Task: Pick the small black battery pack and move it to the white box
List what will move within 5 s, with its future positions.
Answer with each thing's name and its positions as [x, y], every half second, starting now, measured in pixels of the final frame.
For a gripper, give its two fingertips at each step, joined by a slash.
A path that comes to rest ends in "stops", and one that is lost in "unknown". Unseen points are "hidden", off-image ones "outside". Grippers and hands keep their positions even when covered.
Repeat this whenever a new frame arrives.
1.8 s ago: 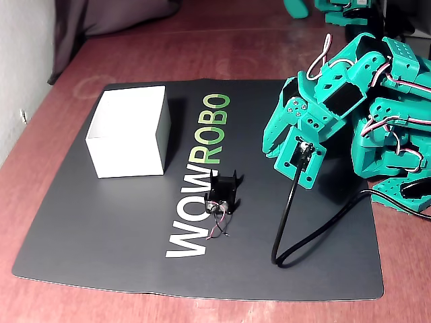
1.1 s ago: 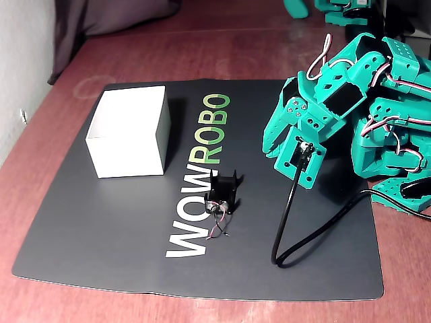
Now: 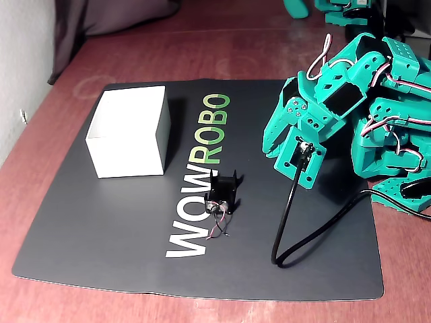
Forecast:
gripper: [265, 154]/[265, 154] [265, 154]/[265, 154] [265, 154]/[265, 154] [265, 155]/[265, 155] [254, 129]/[254, 128] [222, 129]/[222, 129] [222, 144]/[222, 144] [220, 166]/[220, 167] [219, 179]/[217, 188] [222, 184]/[217, 201] [222, 194]/[221, 211]

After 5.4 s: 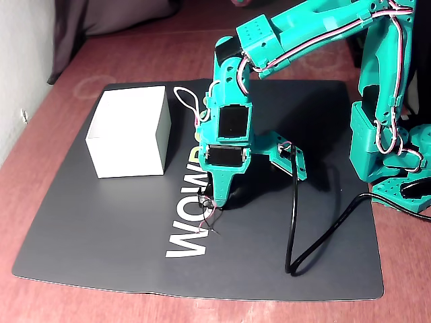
small black battery pack: [215, 189] [217, 181] [218, 178] [218, 178] [218, 178] [218, 178] [215, 174] [219, 173] [223, 169] [229, 166] [197, 139]
gripper: [220, 194]/[220, 202] [220, 191]/[220, 194] [211, 178]/[210, 180] [192, 161]/[190, 163] [212, 171]/[207, 176] [213, 171]/[208, 176] [207, 182]/[201, 187] [217, 187]/[211, 193] [218, 187]/[215, 190] [230, 182]/[228, 184] [206, 171]/[204, 173]

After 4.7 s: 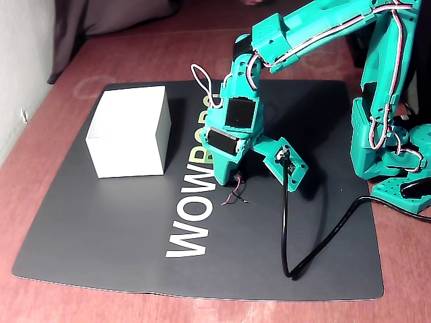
small black battery pack: [232, 166] [174, 121] [117, 76] [131, 91] [140, 108] [126, 139] [125, 143] stops
gripper: [230, 182]/[228, 184] [186, 159]/[184, 161] [101, 85]/[98, 86] [113, 94]/[109, 94] [125, 113]/[122, 113] [125, 118]/[115, 119] [162, 71]/[150, 65] [237, 112]/[225, 105] [249, 128]/[240, 119] [270, 146]/[259, 138] [279, 157]/[279, 157]

